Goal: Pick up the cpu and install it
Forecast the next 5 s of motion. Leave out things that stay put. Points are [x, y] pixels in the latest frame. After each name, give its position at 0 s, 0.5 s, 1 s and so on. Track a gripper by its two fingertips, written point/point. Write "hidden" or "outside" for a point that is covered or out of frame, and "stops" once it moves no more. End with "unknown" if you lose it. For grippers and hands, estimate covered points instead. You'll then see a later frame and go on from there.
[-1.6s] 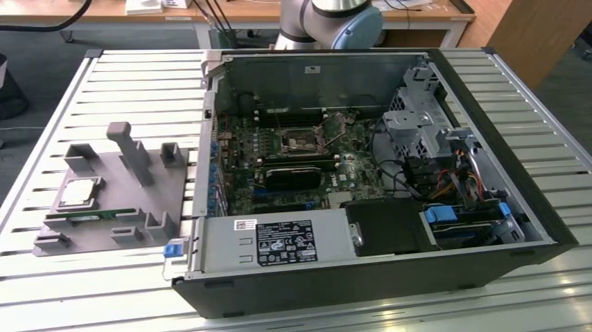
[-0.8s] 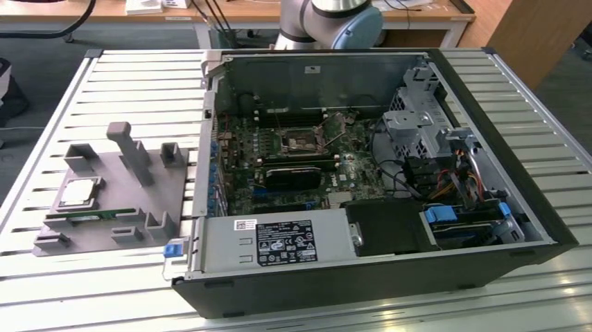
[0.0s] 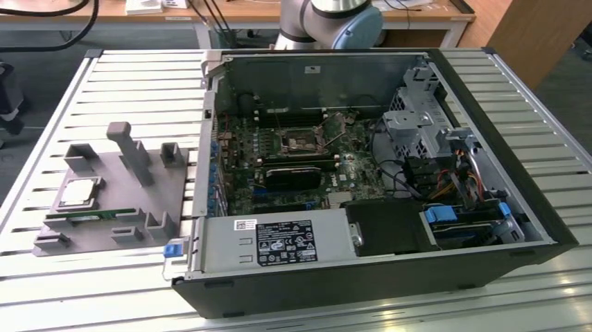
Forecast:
gripper: [15, 139]/outside [20, 144]/outside [26, 148]/outside [30, 152]/outside [32, 155]/outside [35, 157]/outside [36, 159]/outside [38, 160]/outside stops

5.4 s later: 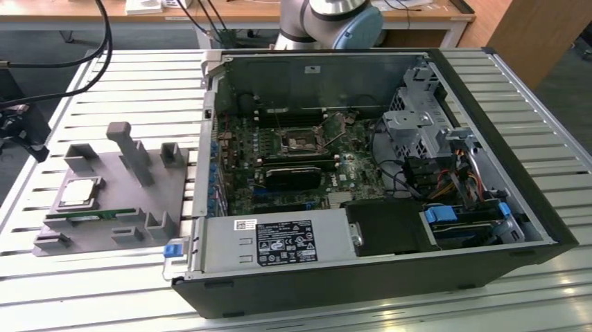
gripper: [42, 165]/outside [44, 167]/outside [48, 168]/[4, 168] [53, 171]/[10, 171] [57, 175]/[15, 174] [67, 178]/[26, 177] [75, 180]/[34, 180] [77, 184]/[37, 184] [81, 187]/[41, 187] [85, 188]/[46, 189] [88, 190]/[49, 192]

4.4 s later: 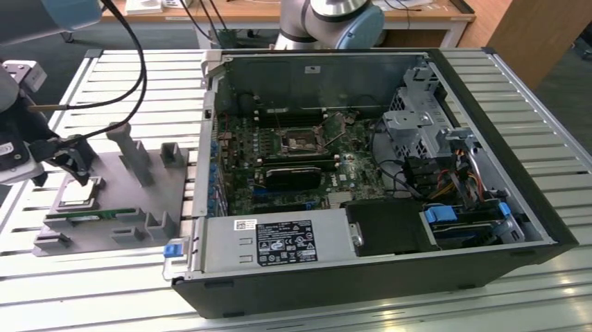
gripper: [84, 188]/[45, 189] [87, 190]/[48, 191] [90, 193]/[51, 194] [92, 194]/[54, 196] [93, 196]/[55, 198] [93, 197]/[61, 198] stops

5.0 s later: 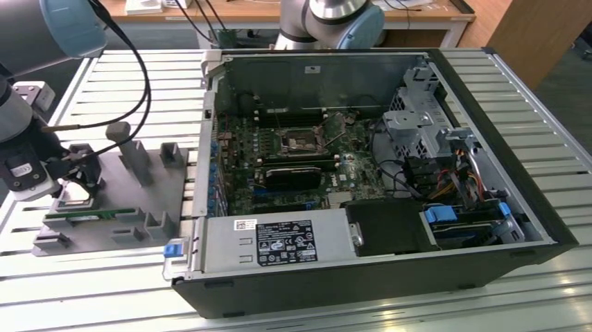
silver square CPU: [79, 192] [78, 192] [78, 191] [78, 191] [77, 190] [75, 187] [73, 184] [72, 183] stops
gripper: [93, 198]/[60, 200] [93, 198]/[61, 199] [93, 198]/[65, 199] [93, 198]/[66, 199] [91, 196]/[64, 197] [89, 194]/[61, 195] [88, 190]/[61, 191] [88, 188]/[60, 189] stops

